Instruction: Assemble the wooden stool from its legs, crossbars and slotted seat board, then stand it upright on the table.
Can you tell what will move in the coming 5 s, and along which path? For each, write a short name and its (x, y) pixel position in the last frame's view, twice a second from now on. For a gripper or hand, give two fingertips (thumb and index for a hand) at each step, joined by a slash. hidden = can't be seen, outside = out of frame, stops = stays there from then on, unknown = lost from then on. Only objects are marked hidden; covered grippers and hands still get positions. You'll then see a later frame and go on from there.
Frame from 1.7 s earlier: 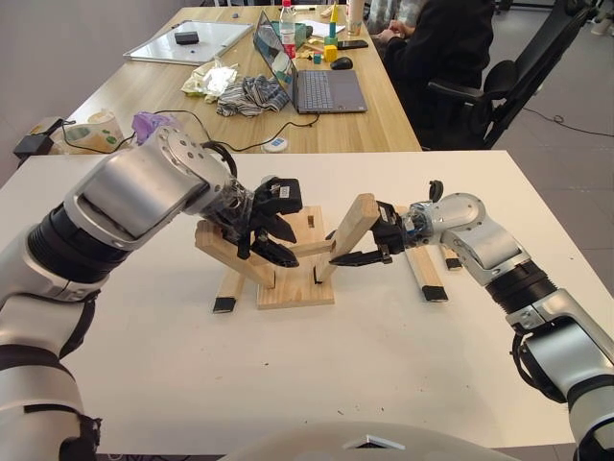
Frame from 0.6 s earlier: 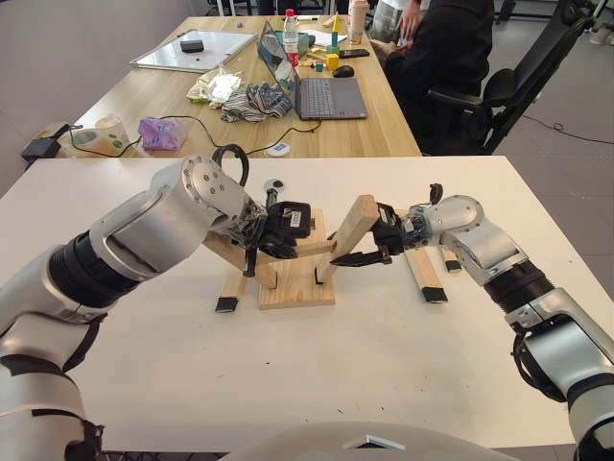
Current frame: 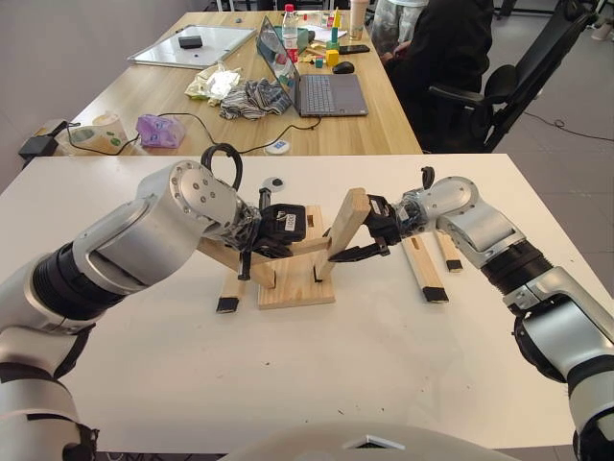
slotted wooden seat board: (294, 255) (292, 254) (290, 253) (290, 253) (289, 255) (282, 269) (288, 262) (297, 251) (303, 244) (303, 240) (302, 238)
wooden stool leg: (234, 257) (230, 258) (225, 258) (226, 258) (222, 260) (210, 269) (222, 261) (241, 248) (254, 240) (257, 235) (250, 233)
wooden stool leg: (341, 234) (339, 233) (337, 231) (337, 231) (336, 232) (329, 262) (338, 252) (352, 235) (361, 221) (360, 214) (352, 211)
short wooden crossbar: (290, 250) (286, 250) (283, 250) (283, 250) (281, 252) (271, 273) (281, 264) (297, 248) (307, 237) (308, 231) (303, 228)
left gripper: (293, 255)/(293, 242) (298, 256)/(296, 241) (303, 256)/(299, 239) (302, 256)/(299, 240) (319, 256)/(315, 236) (259, 2)/(248, 0) (198, 103)/(190, 97) (223, 180)/(217, 175) (224, 194)/(218, 190) (218, 179)/(211, 176) (225, 181)/(219, 179)
right gripper: (328, 259)/(323, 235) (326, 259)/(320, 234) (323, 258)/(318, 233) (323, 258)/(318, 233) (322, 260)/(318, 234) (344, 319)/(345, 297) (357, 249)/(360, 236) (360, 248)/(364, 241) (373, 150)/(382, 143) (382, 82)/(393, 73) (371, 154)/(379, 149)
seated person's left hand: (388, 56)/(381, 60) outside outside outside (403, 67)/(394, 73) (443, 73)/(435, 81) (445, 77)/(438, 86) (433, 81)/(427, 90) (388, 68)/(380, 72) (347, 53)/(337, 53) (346, 54)/(335, 56)
seated person's right hand: (400, 46)/(394, 51) outside outside outside outside (421, 108)/(412, 117) (431, 113)/(423, 124) (438, 115)/(431, 127) outside outside outside

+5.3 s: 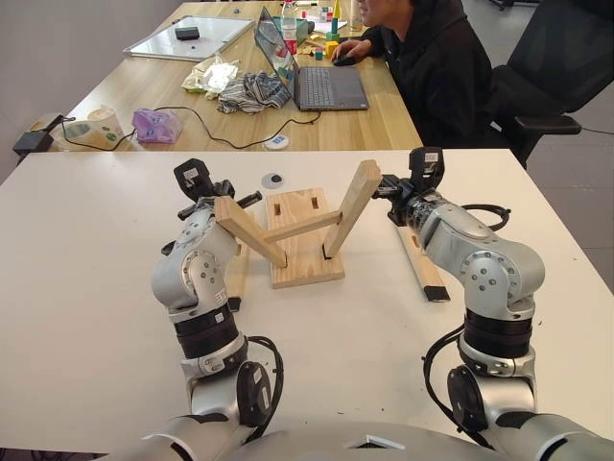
slotted wooden seat board: (302, 236) (290, 237) (290, 237) (290, 235) (289, 236) (291, 238) (290, 237) (306, 231) (315, 229) stops
wooden stool leg: (250, 232) (227, 225) (227, 225) (231, 221) (231, 225) (236, 228) (234, 226) (256, 218) (271, 216) (277, 221) (282, 226)
wooden stool leg: (352, 208) (330, 220) (329, 220) (329, 217) (327, 219) (329, 222) (329, 219) (351, 202) (366, 195) (372, 200) (378, 204)
short wooden crossbar: (302, 226) (279, 229) (278, 229) (281, 224) (279, 226) (282, 229) (281, 227) (304, 215) (319, 212) (324, 217) (329, 222)
left gripper: (232, 184)/(225, 181) (227, 135)/(221, 128) (282, 215)/(285, 200) (299, 234)/(298, 216) (299, 236)/(297, 224) (304, 238)/(302, 228) (308, 239)/(307, 225) (256, 207)/(249, 200) (224, 181)/(216, 178) (218, 160)/(210, 159) (211, 146)/(204, 145)
right gripper: (370, 182)/(376, 178) (356, 195)/(360, 186) (372, 186)/(373, 165) (355, 171)/(357, 163) (309, 167)/(312, 161) (304, 164)/(308, 159) (305, 164)/(309, 160) (351, 181)/(357, 175) (392, 158)/(400, 152) (428, 90)/(438, 84) (461, 35)/(472, 28)
seated person's left hand: (343, 54)/(332, 58) (347, 53)/(334, 55) (354, 48)/(338, 45) (357, 47)/(341, 42) (355, 55)/(339, 50) (356, 60)/(343, 57) (352, 59)/(339, 56) (373, 52)/(362, 53) (384, 49)/(374, 52) outside outside
seated person's right hand: outside outside (396, 20)/(381, 30) (390, 26)/(374, 37) (376, 38)/(362, 51) (429, 121)/(425, 130) (422, 133)/(417, 142) outside outside outside outside

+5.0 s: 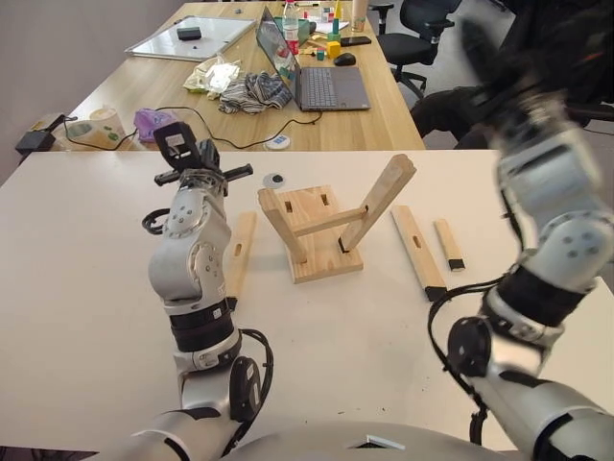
slotted wooden seat board: (317, 232) (317, 232) (327, 228) (310, 228) (307, 229) (309, 230) (306, 228) (303, 226) (301, 224) (301, 222) (312, 227)
wooden stool leg: (282, 226) (283, 226) (289, 229) (274, 203) (256, 205) (254, 206) (244, 200) (237, 194) (237, 190) (239, 187) (247, 184)
wooden stool leg: (378, 204) (379, 204) (377, 194) (367, 216) (349, 211) (348, 209) (336, 210) (323, 210) (315, 207) (317, 206) (319, 212)
short wooden crossbar: (329, 222) (330, 222) (335, 218) (320, 218) (304, 217) (302, 217) (291, 215) (281, 211) (277, 205) (277, 203) (282, 205)
left gripper: (212, 141)/(204, 140) (201, 215)/(193, 213) (275, 225)/(268, 220) (262, 192)/(254, 189) (238, 196)/(233, 189) (298, 267)/(295, 260) (290, 265)/(285, 259) (269, 244)/(263, 238) (258, 229)/(252, 224) (257, 215)/(252, 210) (274, 217)/(269, 212)
right gripper: (462, 27)/(474, 20) (442, 149)/(450, 143) (387, 179)/(394, 173) (367, 222)/(372, 215) (387, 194)/(393, 189) (377, 193)/(382, 188) (370, 197)/(376, 192) (358, 204)/(363, 198) (354, 204)/(358, 198) (375, 189)/(380, 184) (374, 182)/(379, 178)
seated person's left hand: outside outside outside (382, 0)/(374, 0) outside outside outside (425, 1)/(426, 0) (431, 3)/(432, 0) stops

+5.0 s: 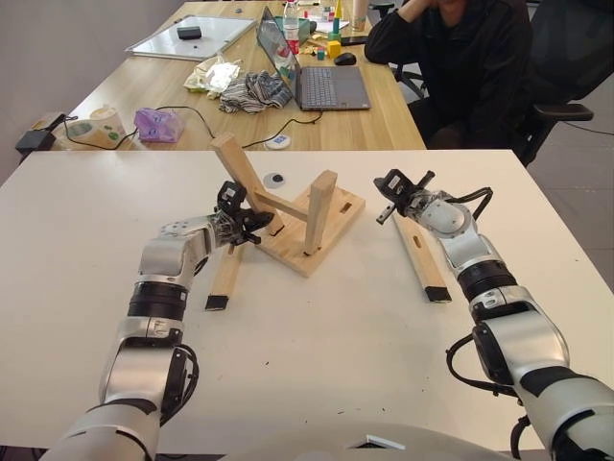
slotted wooden seat board: (312, 227) (340, 255) (323, 243) (315, 249) (307, 255) stops
wooden stool leg: (247, 184) (285, 183) (296, 168) (319, 169) (342, 170) stops
wooden stool leg: (319, 212) (308, 243) (277, 206) (269, 188) (262, 170) stops
short wooden crossbar: (282, 205) (297, 213) (286, 187) (294, 182) (301, 178) stops
short wooden crossbar: hidden (448, 244) hidden hidden hidden (448, 244) (448, 243) (441, 219) (408, 111) (356, 46) (305, 58)
left gripper: (274, 217)/(269, 212) (296, 228)/(290, 211) (267, 183)/(258, 170) (269, 207)/(262, 198) (272, 230)/(267, 226) (221, 185)/(214, 180) (207, 165)/(198, 161) (220, 151)/(212, 148) (236, 64)/(228, 61) (267, 24)/(258, 15) (270, 40)/(267, 25)
right gripper: (374, 182)/(379, 178) (363, 190)/(367, 185) (359, 228)/(363, 222) (344, 269)/(347, 262) (328, 309)/(331, 302) (430, 269)/(429, 257) (448, 264)/(450, 247) (439, 238)/(442, 228) (405, 141)/(418, 131) (354, 76)/(371, 64) (312, 85)/(324, 65)
seated person's left hand: (433, 2)/(434, 0) (433, 2)/(434, 0) (429, 1)/(429, 0) (422, 1)/(421, 0) (415, 0)/(413, 0) outside (375, 3)/(369, 0) outside outside outside outside
seated person's right hand: outside outside outside outside outside outside (460, 143)/(471, 150) (471, 137)/(481, 149) outside outside outside

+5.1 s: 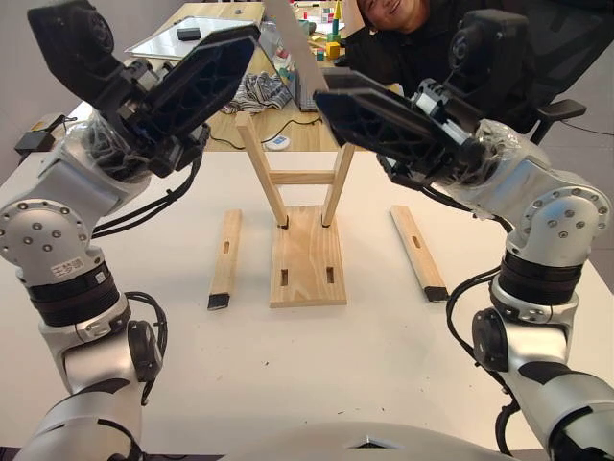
short wooden crossbar: (304, 63) (234, 85) (248, 75) (263, 52) (248, 38) (214, 30) (188, 65) (198, 226) stops
left gripper: (255, 40)/(257, 26) (240, 13)/(264, 3) (263, 0)/(282, 0) (247, 0)/(245, 0) (226, 0)/(215, 0) (201, 0)/(189, 0) (185, 45)/(175, 44) (206, 223)/(200, 220) (212, 220)/(207, 217) stops
right gripper: (314, 95)/(324, 72) (281, 157)/(290, 129) (285, 140)/(296, 117) (285, 97)/(303, 70) (292, 84)/(316, 50) (303, 92)/(332, 48) (326, 92)/(362, 45) (379, 69)/(426, 40) (371, 80)/(415, 49) (365, 86)/(406, 55) (365, 89)/(406, 58)
seated person's left hand: outside outside outside (426, 16)/(439, 32) outside outside outside (414, 107)/(422, 116) (411, 110)/(420, 119) outside outside

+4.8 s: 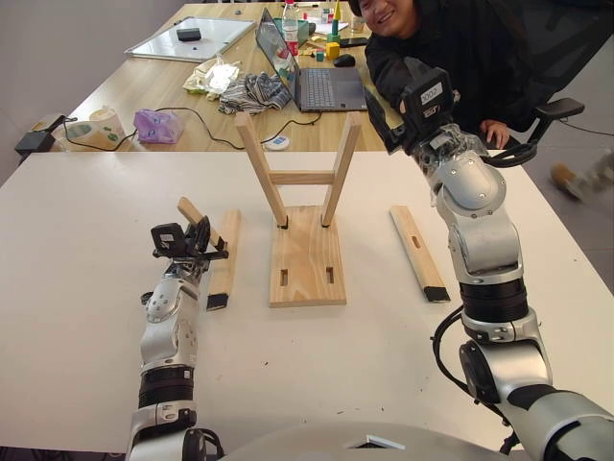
wooden stool leg: (342, 170) (342, 170) (339, 171) (345, 172) (352, 176) stops
wooden stool leg: (262, 170) (262, 170) (259, 172) (266, 173) (275, 174) (276, 172) stops
short wooden crossbar: (301, 178) (301, 178) (298, 179) (306, 180) (314, 181) stops
wooden stool leg: (224, 258) (224, 259) (218, 268) (246, 280) (250, 286) (251, 285) (252, 284) (251, 282) stops
short wooden crossbar: (202, 225) (203, 227) (203, 238) (236, 249) (242, 259) (241, 257) (241, 255) stops
roll of packing tape: (81, 134) (81, 134) (81, 134) (81, 134) (81, 134) (81, 134) (81, 134) (81, 134) (79, 134) (77, 134) (35, 71)
left gripper: (209, 220)/(204, 216) (211, 223)/(206, 218) (212, 235)/(207, 230) (245, 247)/(239, 243) (249, 255)/(243, 250) (250, 254)/(245, 250) (251, 254)/(247, 250) (256, 262)/(252, 253) (251, 271)/(243, 258) (240, 280)/(225, 263) (253, 292)/(234, 274)
right gripper: (365, 89)/(406, 58) (365, 89)/(406, 58) (306, 86)/(331, 61) (184, 112)/(189, 107) (197, 241)/(201, 235) (192, 211)/(198, 206) (188, 181)/(194, 176) (302, 52)/(313, 50) (390, 19)/(401, 18) (460, 51)/(468, 49) (486, 59)/(493, 56)
seated person's left hand: outside outside (441, 130)/(439, 141) (455, 142)/(448, 154) (449, 149)/(443, 160) (453, 139)/(447, 151) (457, 130)/(450, 142) outside outside (447, 126)/(437, 134) (439, 119)/(428, 126)
seated person's right hand: (487, 140)/(499, 147) (487, 140)/(499, 147) (483, 139)/(495, 148) (487, 145)/(499, 152) (490, 148)/(501, 156) outside outside outside outside (550, 114)/(543, 120) outside
standing person's left hand: outside outside outside outside outside outside outside outside outside (79, 117)/(89, 132) (23, 60)/(31, 92)
standing person's right hand: outside outside outside outside outside outside outside (13, 5)/(24, 8) (23, 14)/(34, 18) (40, 30)/(50, 34) (35, 12)/(51, 17)

